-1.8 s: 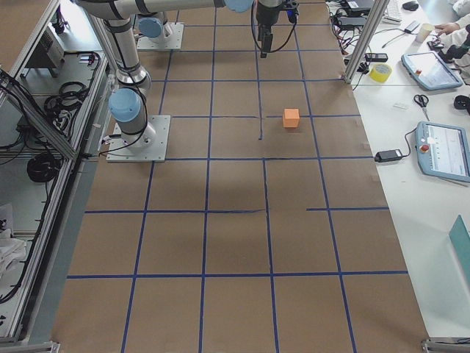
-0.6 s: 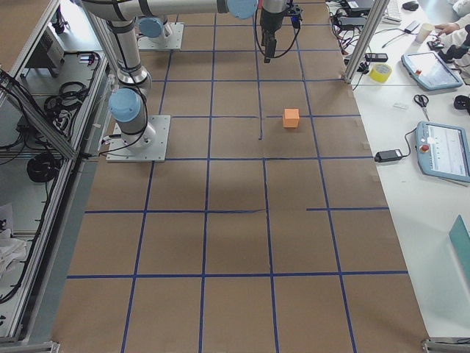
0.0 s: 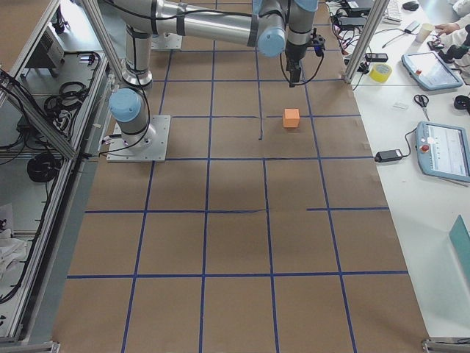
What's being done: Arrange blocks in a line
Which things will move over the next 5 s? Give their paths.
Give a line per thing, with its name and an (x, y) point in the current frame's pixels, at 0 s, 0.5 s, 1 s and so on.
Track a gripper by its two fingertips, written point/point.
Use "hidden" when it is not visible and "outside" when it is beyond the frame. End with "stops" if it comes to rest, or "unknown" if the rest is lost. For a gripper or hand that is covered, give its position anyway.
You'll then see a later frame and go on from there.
orange block: (291, 118) (291, 118) (291, 118) (291, 118) (291, 108) (291, 85) (283, 77) (277, 70) stops
robot's right gripper: (289, 72)/(292, 87) (296, 99)/(298, 115) (293, 107)/(295, 122) (292, 110)/(293, 124) (294, 110)/(295, 119) (293, 81)/(293, 89) (281, 63)/(281, 70) (279, 66)/(279, 73) (280, 68)/(280, 75) stops

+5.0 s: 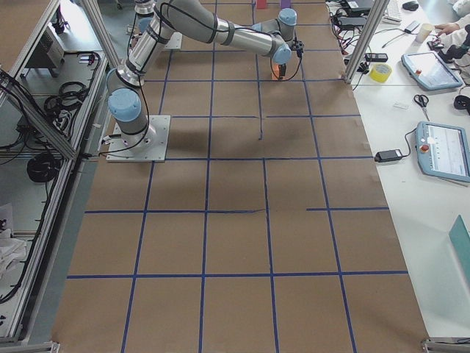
robot's left gripper: outside outside outside outside/(280, 7) (287, 20)/(293, 29) (289, 33)/(295, 43) (289, 44)/(295, 54) (289, 52)/(292, 64) (290, 56)/(290, 67) (289, 58)/(289, 69) (287, 62)/(287, 73)
robot's right gripper: (279, 67)/(281, 78) (283, 58)/(284, 71) (284, 52)/(285, 65) (282, 46)/(284, 61) (278, 49)/(279, 65) stops

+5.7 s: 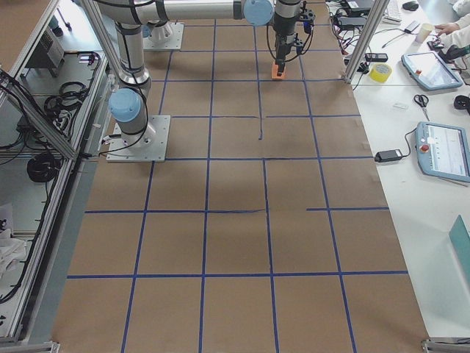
robot's left gripper: (286, 65)/(287, 72) (286, 47)/(287, 53) (284, 16)/(288, 21) outside outside outside outside outside outside outside outside

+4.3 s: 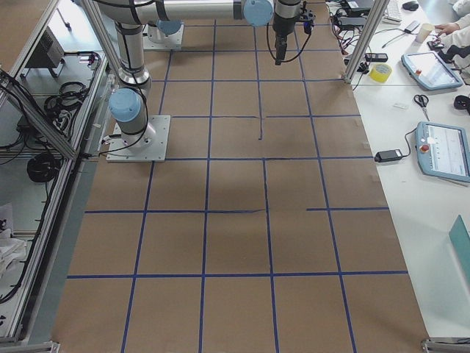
robot's left gripper: outside outside outside outside/(277, 1) outside/(277, 1) outside/(277, 2) outside/(277, 3) outside outside outside outside

